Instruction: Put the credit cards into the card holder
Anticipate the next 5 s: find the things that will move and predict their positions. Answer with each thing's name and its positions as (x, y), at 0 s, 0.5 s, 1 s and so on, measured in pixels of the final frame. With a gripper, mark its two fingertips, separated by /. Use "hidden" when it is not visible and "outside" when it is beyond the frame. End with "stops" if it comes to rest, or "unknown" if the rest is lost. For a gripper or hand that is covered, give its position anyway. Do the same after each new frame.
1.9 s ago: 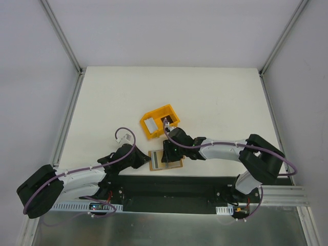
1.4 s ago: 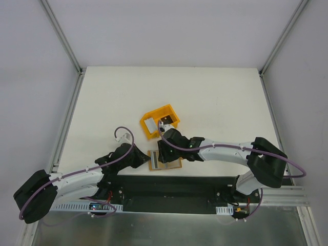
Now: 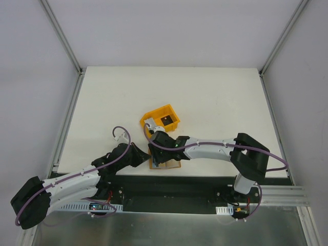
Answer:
robot's right gripper: (154, 161)/(161, 158) (158, 161)/(164, 158) (154, 161)/(161, 157) (153, 162)/(161, 158) (155, 159)/(163, 156) (155, 160)/(163, 156) (153, 162)/(161, 158) (155, 159)/(163, 155) (159, 158)/(167, 154) (162, 157)/(170, 153) (169, 156)/(177, 152)

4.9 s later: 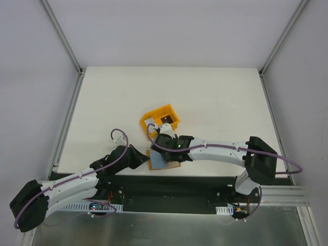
robot's right gripper: (167, 156)/(175, 152) (173, 157)/(181, 154) (172, 154)/(179, 151) (170, 144)/(178, 142) (162, 144)/(170, 142) (160, 147)/(168, 144) (160, 147)/(168, 144) (152, 132)/(162, 129) (149, 125)/(160, 122) (148, 128)/(159, 126) (148, 128)/(156, 126)

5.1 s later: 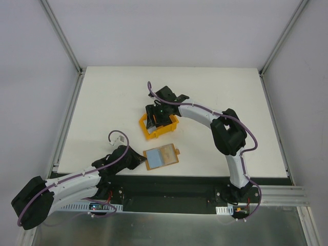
gold credit card: hidden hidden hidden hidden (157, 123) (157, 123) (156, 124) (155, 122) (155, 119) (157, 118) (161, 134)
robot's right gripper: (148, 128)/(156, 126) (149, 127)/(156, 125) (150, 125)/(155, 124) (151, 124)/(155, 123) (149, 122)/(157, 121) (149, 127)/(155, 126) (149, 126)/(153, 126) (151, 125)/(152, 125) (154, 122)/(154, 122) (160, 116)/(160, 116) (169, 138)/(169, 138)

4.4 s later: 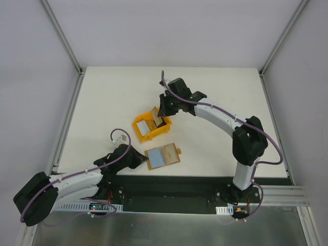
gold credit card: (156, 116) (161, 132) (165, 148) (167, 156) (167, 157) (168, 158) (166, 159) (163, 160) (162, 161) (159, 162) (159, 162)
robot's right gripper: (159, 115)/(159, 115) (167, 134)/(167, 134) (170, 154)/(170, 154) (169, 155)/(169, 155) (170, 157)/(170, 157) (168, 159)/(168, 159) (166, 159)/(166, 159) (163, 161)/(164, 161) (162, 160)/(166, 160) (159, 162)/(162, 162) (159, 163)/(162, 163)

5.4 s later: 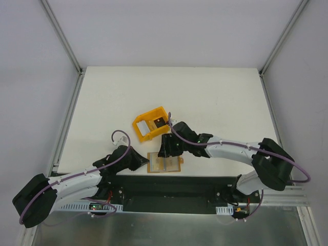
yellow plastic bin: (152, 124) (152, 124) (152, 124) (152, 124) (157, 123) (166, 123) (171, 123) stops
robot's right gripper: (159, 155)/(166, 154) (164, 125)/(174, 124) (164, 120)/(173, 118) (169, 121)/(174, 120) (173, 121)/(175, 120) (183, 124)/(185, 124) (188, 123)/(190, 122) (186, 114)/(193, 113) (174, 137)/(181, 135) (163, 162)/(170, 161) (154, 161)/(162, 159)

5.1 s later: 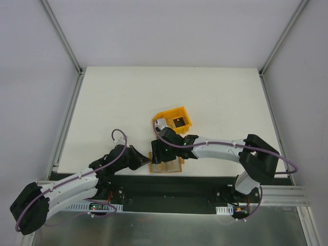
robot's right gripper: (153, 162)/(161, 159) (154, 162)/(163, 159) (153, 162)/(163, 159) (155, 162)/(164, 158) (162, 160)/(170, 156) (154, 161)/(164, 157) (152, 161)/(162, 157) (155, 160)/(165, 156) (160, 158)/(170, 153) (158, 158)/(171, 150) (149, 161)/(162, 154)

